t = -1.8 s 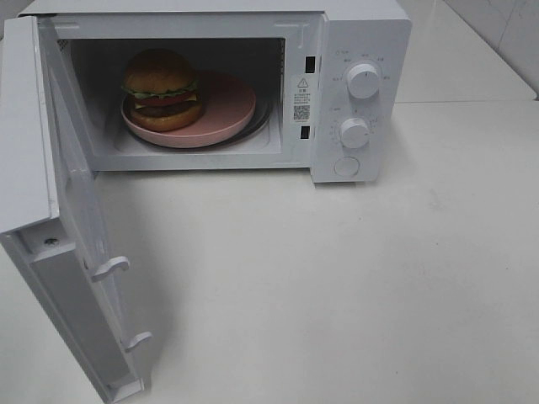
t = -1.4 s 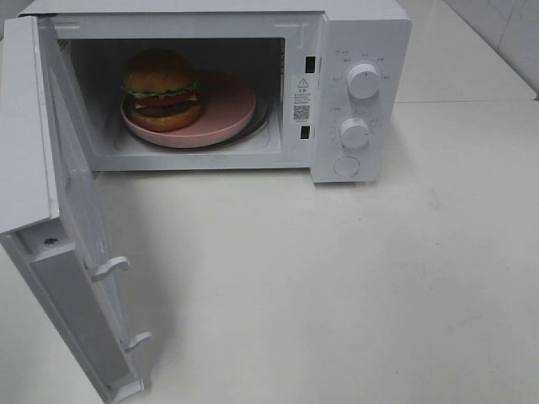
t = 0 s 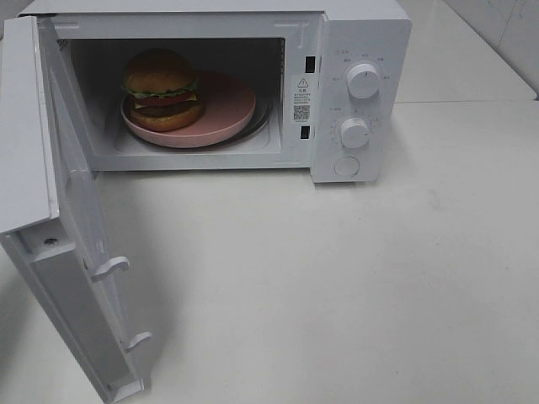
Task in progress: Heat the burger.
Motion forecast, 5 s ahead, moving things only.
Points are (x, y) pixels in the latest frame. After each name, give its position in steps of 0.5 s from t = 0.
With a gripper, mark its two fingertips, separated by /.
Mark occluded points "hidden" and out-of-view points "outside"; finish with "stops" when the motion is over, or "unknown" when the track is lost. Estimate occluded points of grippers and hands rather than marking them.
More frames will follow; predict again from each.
white microwave door: (64, 199) (64, 199) (131, 172) (149, 149) (166, 127) (179, 108) (179, 105) stops
left gripper: outside outside (83, 159)/(85, 169) (137, 135)/(140, 144) (191, 110)/(195, 118) (240, 89)/(245, 95) (269, 77)/(274, 84) (291, 66)/(296, 72) (291, 74)/(296, 79) (302, 151)/(310, 157) (259, 213)/(268, 221)

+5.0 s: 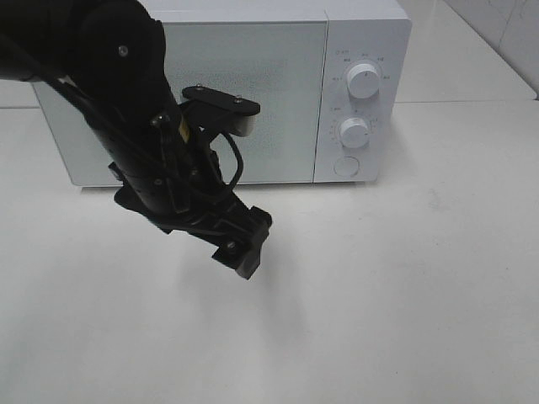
left gripper: (259, 213)/(268, 221) (64, 200)/(155, 222) (0, 181)/(3, 185) outside outside outside outside outside outside outside outside

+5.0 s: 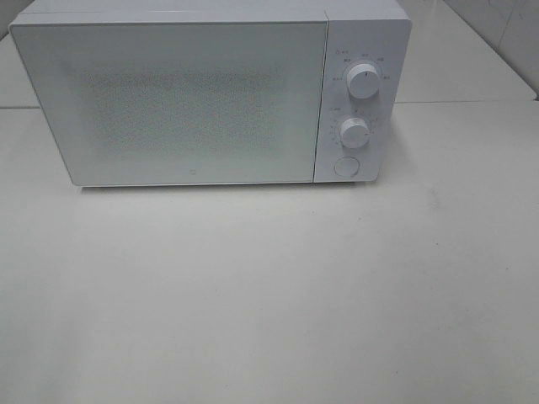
right gripper: outside outside outside outside (496, 85)/(504, 72) (509, 108)/(517, 96) (443, 124)/(470, 117) (377, 140)/(424, 137) (352, 138)/(403, 137) (337, 131)/(390, 131) (328, 125)/(381, 125)

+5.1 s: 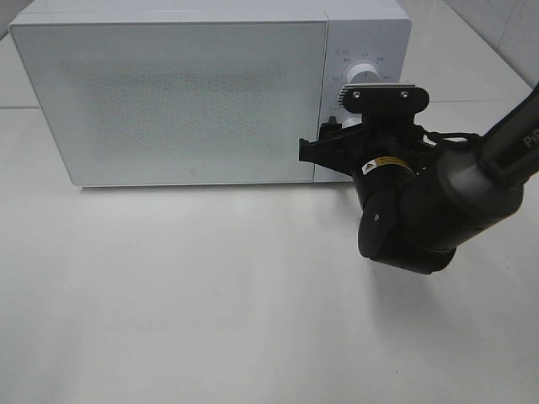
right gripper: (330, 123)/(382, 123) (326, 123)/(379, 123) (339, 130)/(368, 130) (343, 127)/(366, 136) (346, 123)/(364, 141) (355, 119)/(353, 145) (356, 119)/(351, 146) (356, 119)/(352, 146) (356, 116)/(352, 151) (354, 108)/(353, 166) (325, 127)/(351, 123)

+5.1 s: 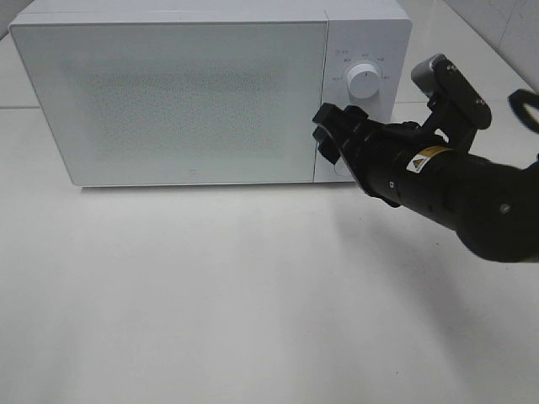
right gripper: (318, 132)/(350, 112) (369, 143)/(386, 130) (452, 193)/(493, 169) outside outside outside outside outside outside outside (533, 67)/(537, 50)

